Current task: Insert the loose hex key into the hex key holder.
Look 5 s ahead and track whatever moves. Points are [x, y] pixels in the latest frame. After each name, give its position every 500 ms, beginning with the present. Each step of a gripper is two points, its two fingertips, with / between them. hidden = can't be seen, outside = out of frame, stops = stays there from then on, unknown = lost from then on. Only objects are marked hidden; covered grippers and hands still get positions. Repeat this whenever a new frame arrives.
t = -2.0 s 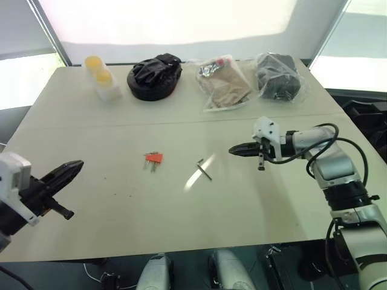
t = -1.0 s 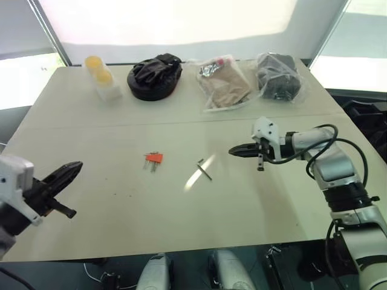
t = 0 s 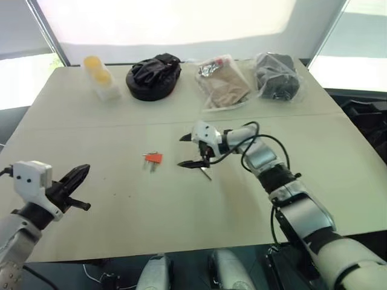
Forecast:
orange hex key holder: [153, 159] [151, 160] [149, 161] [149, 161] [146, 162] [157, 140] [167, 126] [171, 121] [171, 121] [168, 124] [163, 129]
left gripper: [88, 164]/[90, 166] [85, 167]/[88, 168] [82, 169]/[85, 169] [81, 171]/[83, 172] [80, 170]/[82, 171] [82, 158]/[85, 159] [115, 131]/[118, 133] [129, 130]/[135, 134] [130, 129]/[139, 138] [138, 123]/[152, 139] [150, 119]/[162, 133]
right gripper: [179, 140]/[177, 164] [161, 147]/[158, 170] [160, 146]/[155, 169] [156, 149]/[150, 172] [153, 155]/[149, 168] [166, 134]/[161, 145] [175, 118]/[176, 131] [178, 112]/[180, 126] [178, 112]/[180, 126] [174, 115]/[177, 129] [170, 119]/[173, 133]

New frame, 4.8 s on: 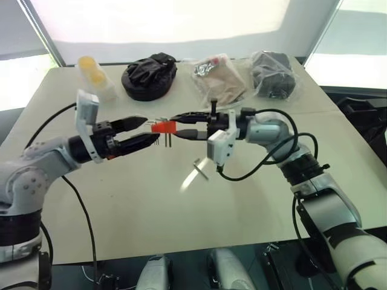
orange hex key holder: [163, 129] [163, 129] [163, 130] [163, 129] [153, 131] [140, 137] [138, 141] [136, 142] [135, 139] [145, 133] [150, 122]
large metal hex key: [201, 169] [201, 169] [201, 169] [201, 169] [202, 169] [204, 170] [204, 170] [203, 170] [202, 159] [202, 108] [189, 87]
left gripper: [148, 119]/[160, 134] [154, 119]/[165, 130] [160, 120]/[169, 128] [163, 123]/[169, 128] [155, 126]/[160, 131] [142, 132]/[147, 137] [140, 137]/[145, 142] [138, 138]/[143, 142] [136, 135]/[141, 139] [147, 129]/[152, 132] [152, 117]/[156, 121]
right gripper: [170, 119]/[173, 133] [169, 119]/[172, 134] [169, 119]/[173, 134] [172, 115]/[176, 139] [185, 123]/[186, 153] [205, 146]/[200, 169] [207, 156]/[201, 176] [201, 160]/[198, 175] [196, 153]/[197, 157] [198, 98]/[196, 101] [186, 76]/[184, 78]

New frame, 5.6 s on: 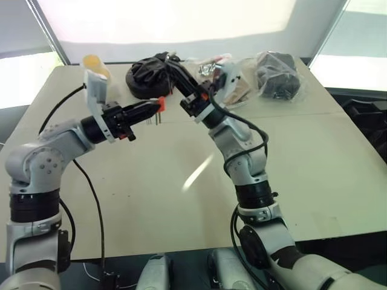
orange hex key holder: [154, 107] [157, 104] [160, 103] [160, 102] [159, 100] [160, 100] [160, 99] [159, 94] [159, 101] [185, 137] [186, 162]
large metal hex key: [170, 71] [164, 69] [162, 68] [163, 67] [163, 68] [163, 67] [163, 67] [165, 80] [166, 97] [191, 133] [193, 161]
left gripper: [157, 101]/[161, 106] [159, 98]/[163, 103] [162, 97]/[167, 102] [161, 96]/[166, 100] [160, 94]/[165, 98] [161, 93]/[166, 97] [161, 92]/[166, 96] [159, 87]/[164, 91] [160, 94]/[165, 98] [186, 130]/[190, 133] [186, 155]/[190, 157]
right gripper: [169, 59]/[166, 61] [162, 56]/[159, 59] [160, 55]/[157, 58] [160, 54]/[157, 57] [160, 54]/[157, 57] [160, 54]/[157, 56] [160, 54]/[157, 56] [166, 59]/[154, 67] [193, 94]/[175, 106] [224, 110]/[205, 122] [233, 114]/[212, 125]

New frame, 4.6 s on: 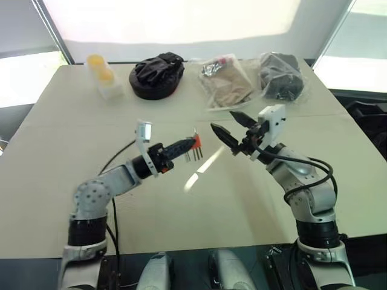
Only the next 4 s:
orange hex key holder: [192, 145] [185, 167] [158, 173] [126, 178] [94, 184] [113, 184] [108, 184] stops
large metal hex key: [198, 141] [192, 166] [165, 172] [134, 178] [103, 182] [119, 178] [115, 180] stops
left gripper: [192, 138]/[196, 141] [184, 159]/[188, 161] [160, 166]/[165, 168] [132, 173]/[139, 174] [102, 180]/[111, 182] [121, 169]/[127, 171] [119, 174]/[123, 176] [90, 185]/[114, 186] [88, 164]/[112, 169]
right gripper: [230, 111]/[210, 123] [233, 114]/[213, 126] [230, 112]/[211, 126] [227, 110]/[209, 125] [224, 106]/[206, 121] [222, 106]/[204, 122] [220, 106]/[203, 122] [220, 106]/[203, 123] [217, 130]/[210, 152]

